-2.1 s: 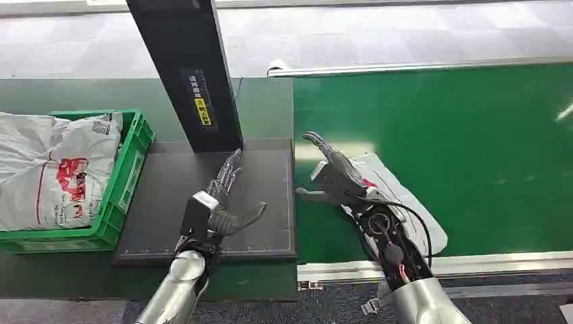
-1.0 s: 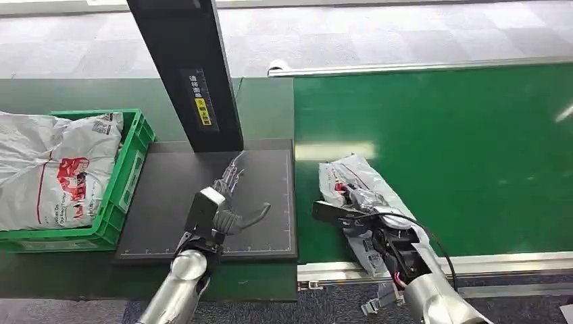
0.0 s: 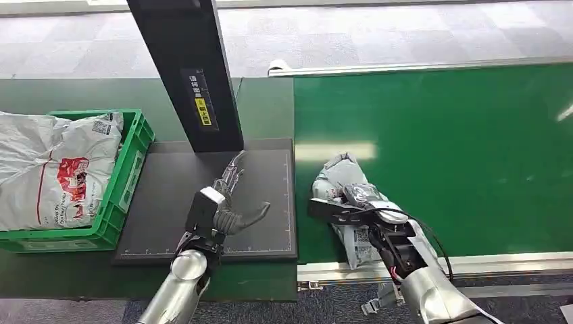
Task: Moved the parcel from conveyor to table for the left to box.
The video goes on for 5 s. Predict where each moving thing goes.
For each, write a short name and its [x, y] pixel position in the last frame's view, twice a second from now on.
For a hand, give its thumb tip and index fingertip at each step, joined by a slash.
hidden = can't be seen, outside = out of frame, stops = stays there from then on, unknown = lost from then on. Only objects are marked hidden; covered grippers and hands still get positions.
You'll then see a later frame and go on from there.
white plastic parcel with red print: [360, 209] [353, 182] [346, 155] [310, 147] [262, 182] [241, 207] [236, 211] [233, 213] [230, 221] [228, 228] [228, 229]
left robot hand: [269, 203]/[244, 151] [239, 190]/[210, 153] [210, 177]/[176, 154] [192, 168]/[158, 150] [190, 164]/[154, 147] [190, 163]/[155, 145] [191, 163]/[156, 144] [195, 162]/[160, 144] [201, 167]/[166, 148] [212, 179]/[176, 152] [241, 205]/[203, 153]
right robot hand: [338, 198]/[343, 187] [336, 180]/[343, 163] [335, 161]/[344, 139] [304, 159]/[291, 132] [254, 193]/[242, 175] [224, 217]/[211, 203] [210, 227]/[190, 213] [221, 216]/[192, 184] [239, 205]/[219, 155] [256, 202]/[251, 140] [271, 194]/[273, 131]

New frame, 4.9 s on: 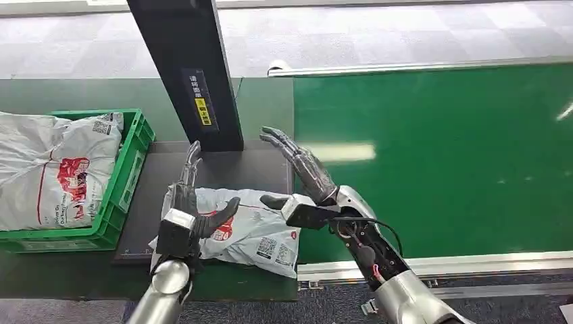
white plastic parcel with red print: [228, 228] [227, 235] [223, 238] [222, 237] [218, 219] [210, 189] [175, 147] [95, 113] [52, 105] [60, 114] [68, 123]
left robot hand: [237, 199]/[198, 142] [256, 232]/[221, 193] [233, 245]/[216, 206] [212, 242]/[217, 211] [201, 220]/[207, 190] [189, 198]/[191, 165] [169, 151]/[161, 121] [93, 110]/[76, 92] [42, 106]/[18, 97] [59, 112]/[38, 98] [76, 118]/[57, 100]
right robot hand: [261, 199]/[260, 136] [308, 175]/[326, 110] [318, 173]/[338, 108] [320, 173]/[342, 109] [310, 182]/[329, 124] [289, 197]/[300, 156] [274, 209]/[276, 164] [280, 209]/[285, 161] [284, 215]/[290, 164] [286, 218]/[291, 166] [288, 222]/[292, 167]

